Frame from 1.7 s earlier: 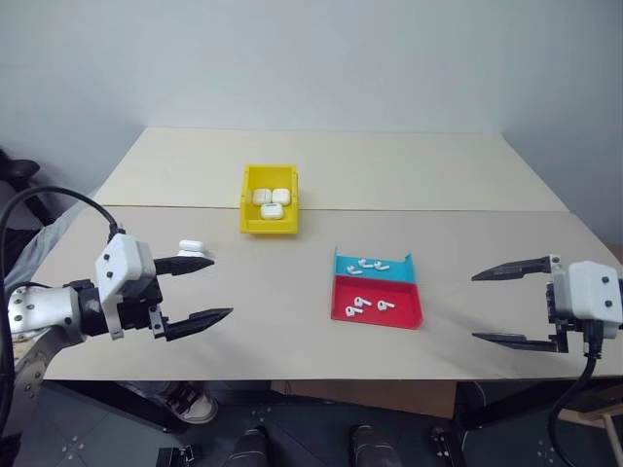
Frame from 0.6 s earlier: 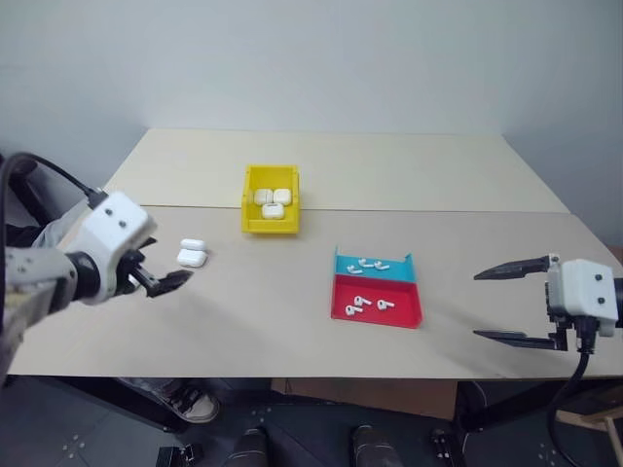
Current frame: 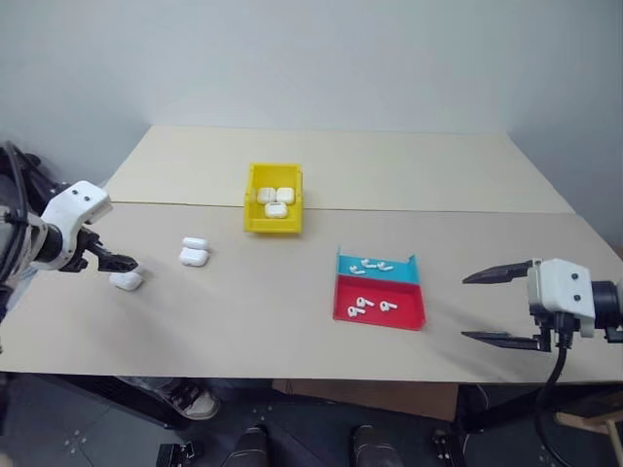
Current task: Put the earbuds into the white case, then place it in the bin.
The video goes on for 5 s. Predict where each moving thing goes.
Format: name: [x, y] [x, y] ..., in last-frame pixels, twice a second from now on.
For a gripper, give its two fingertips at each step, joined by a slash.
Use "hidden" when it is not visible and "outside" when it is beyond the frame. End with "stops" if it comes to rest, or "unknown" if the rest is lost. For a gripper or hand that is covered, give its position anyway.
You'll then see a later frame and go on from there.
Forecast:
white earbud charging case: [128, 275] [136, 271] [140, 269] [141, 269] [143, 270] [144, 270] [170, 262] [236, 254] [276, 286] [298, 304] [299, 304]
left gripper: [107, 234]/[138, 265] [116, 246]/[143, 276] [129, 252]/[154, 279] [136, 254]/[162, 281] [137, 256]/[161, 282] [138, 257]/[158, 282] [167, 251]/[182, 279] [235, 241]/[247, 276] [274, 272]/[289, 307] [296, 288]/[313, 324] [296, 289]/[313, 323]
right gripper: [462, 281]/[460, 333] [462, 280]/[460, 329] [464, 284]/[461, 332] [467, 283]/[462, 331] [469, 282]/[463, 329] [471, 284]/[463, 330] [472, 277]/[465, 325] [461, 265]/[460, 317] [423, 276]/[424, 320] [397, 285]/[398, 318] [388, 291]/[388, 313]

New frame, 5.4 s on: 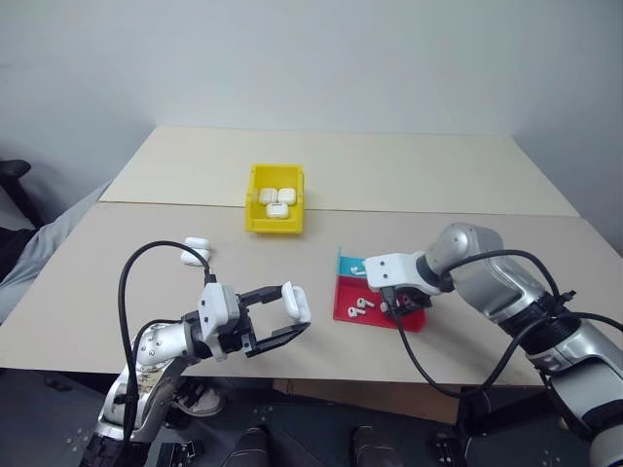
white earbud charging case: [297, 304] [297, 303] [298, 306] [304, 299] [324, 283] [338, 279] [339, 280] [339, 276] [337, 276] [334, 285] [329, 306]
white earbud: [387, 307] [387, 307] [387, 307] [387, 290] [385, 220] [382, 222] [357, 251] [349, 258] [347, 260] [341, 274] [332, 296]
left gripper: [294, 289]/[311, 323] [294, 290]/[311, 323] [296, 292]/[312, 326] [302, 285]/[318, 321] [321, 268]/[339, 311] [334, 260]/[355, 311] [334, 259]/[356, 313] [335, 257]/[356, 310] [333, 257]/[355, 310] [331, 264]/[350, 315] [327, 288]/[340, 330]
right gripper: [386, 296]/[386, 314] [386, 300]/[386, 313] [386, 304]/[386, 311] [385, 285]/[384, 295] [380, 211]/[377, 227] [374, 209]/[372, 232] [350, 238]/[348, 261] [342, 246]/[342, 270] [343, 244]/[342, 273] [358, 241]/[357, 288] [390, 238]/[391, 267]

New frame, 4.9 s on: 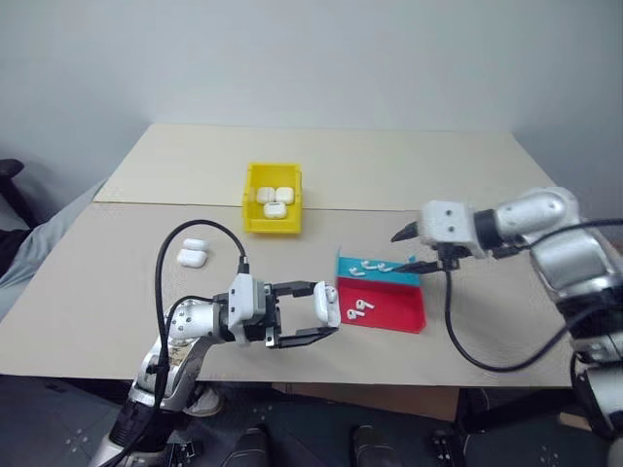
white earbud charging case: [327, 305] [334, 312] [335, 317] [333, 319] [331, 320] [330, 320] [330, 319] [332, 316] [339, 268] [348, 256] [351, 253]
white earbud: [331, 295] [337, 302] [338, 307] [336, 308] [335, 309] [334, 309] [334, 308] [336, 305] [341, 256] [350, 243] [354, 242]
white earbud: [385, 268] [388, 269] [384, 267] [380, 266] [378, 266] [378, 266] [378, 266] [376, 259] [394, 198] [400, 214] [386, 232]
left gripper: [326, 287]/[339, 329] [331, 294]/[346, 334] [331, 300]/[350, 338] [329, 301]/[346, 340] [328, 302]/[344, 341] [327, 302]/[343, 341] [327, 301]/[344, 340] [329, 297]/[344, 338] [333, 253]/[356, 291] [341, 240]/[366, 281] [345, 239]/[370, 279]
right gripper: [390, 240]/[391, 270] [386, 236]/[388, 259] [381, 253]/[383, 273] [377, 257]/[377, 272] [374, 259]/[374, 270] [375, 261]/[375, 270] [374, 263]/[374, 270] [373, 255]/[373, 263] [391, 193]/[388, 202] [404, 202]/[397, 210] [391, 219]/[383, 227]

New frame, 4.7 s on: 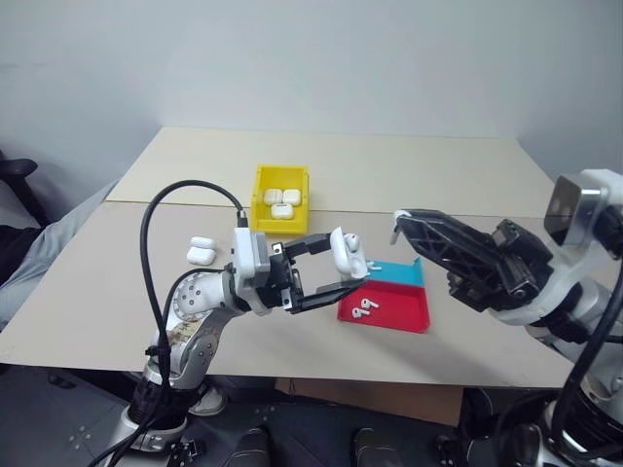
white earbud charging case: [349, 254] [352, 253] [354, 252] [354, 252] [355, 257] [371, 270] [380, 279] [372, 272] [344, 243] [315, 214] [296, 206]
white earbud: [352, 242] [355, 241] [357, 240] [358, 241] [358, 246] [366, 254] hidden hidden hidden hidden hidden
white earbud: [399, 224] [378, 238] [362, 251] [364, 259] [365, 266] [372, 272] hidden hidden hidden hidden hidden
left gripper: [343, 239]/[368, 279] [346, 239]/[371, 279] [349, 238]/[373, 278] [348, 239]/[373, 279] [350, 243]/[371, 283] [365, 253]/[383, 293] [372, 257]/[390, 300] [365, 249]/[383, 288] [333, 214]/[360, 235] [302, 179]/[336, 182] [263, 191]/[300, 200]
right gripper: [404, 210]/[396, 218] [382, 225]/[375, 234] [366, 239]/[358, 248] [370, 248]/[362, 258] [378, 247]/[368, 262] [370, 235]/[365, 245] [346, 257]/[345, 262] [368, 247]/[367, 251] [380, 244]/[379, 248] [392, 242]/[391, 245] [432, 259]/[431, 262]

